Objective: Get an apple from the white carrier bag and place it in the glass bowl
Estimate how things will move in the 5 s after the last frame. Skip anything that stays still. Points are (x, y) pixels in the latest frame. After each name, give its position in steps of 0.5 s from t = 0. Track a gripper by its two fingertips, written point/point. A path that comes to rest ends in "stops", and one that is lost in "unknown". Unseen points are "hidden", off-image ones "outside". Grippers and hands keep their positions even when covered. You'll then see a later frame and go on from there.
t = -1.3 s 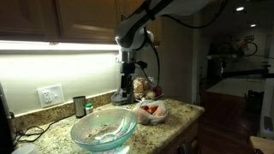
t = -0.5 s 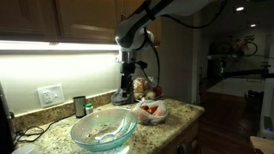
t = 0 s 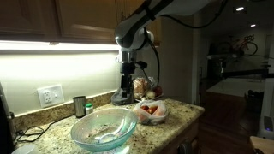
gripper: (128, 94)/(125, 97) (128, 94)/(125, 97) (128, 94)/(125, 97) (131, 93)/(126, 97) (134, 92)/(128, 97) (141, 94)/(134, 100) (146, 96)/(137, 102) (153, 98)/(143, 106) (160, 97)/(150, 105) (158, 96)/(148, 105) (155, 97)/(145, 105)

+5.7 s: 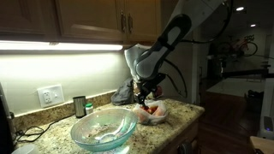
gripper: (154, 98)/(145, 107) (154, 100)/(144, 108) (150, 100)/(141, 109) (147, 101)/(138, 110) (147, 102)/(139, 111) (147, 104)/(138, 113) (148, 107)/(140, 116) (149, 109)/(140, 118) (148, 109)/(140, 118) (147, 110)/(140, 118) (146, 110)/(141, 117)

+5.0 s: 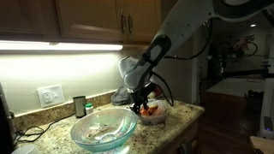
red apple: (144, 113) (144, 113) (143, 111) (142, 110) (141, 108) (140, 104) (138, 100) (135, 97) (129, 98) (124, 102) (122, 106)
gripper: (146, 110)/(141, 117) (146, 110)/(140, 116) (145, 108)/(140, 115) (144, 107)/(139, 114) (142, 105)/(138, 112) (141, 99)/(137, 105) (140, 95)/(136, 102) (137, 92)/(132, 99) (130, 93)/(125, 100) (124, 97)/(120, 104) (122, 99)/(120, 106)

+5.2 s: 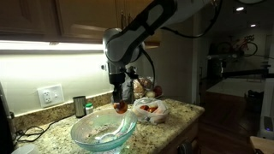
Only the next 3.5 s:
red apple: (121, 107) (114, 111) (108, 116) (107, 120) (109, 122) (109, 123) (107, 127) (105, 130)
gripper: (120, 101)/(119, 108) (113, 106)/(113, 112) (105, 111)/(106, 116) (105, 117)/(107, 121) (107, 118)/(108, 122) (107, 120)/(108, 123) (107, 120)/(109, 124) (106, 117)/(109, 121)

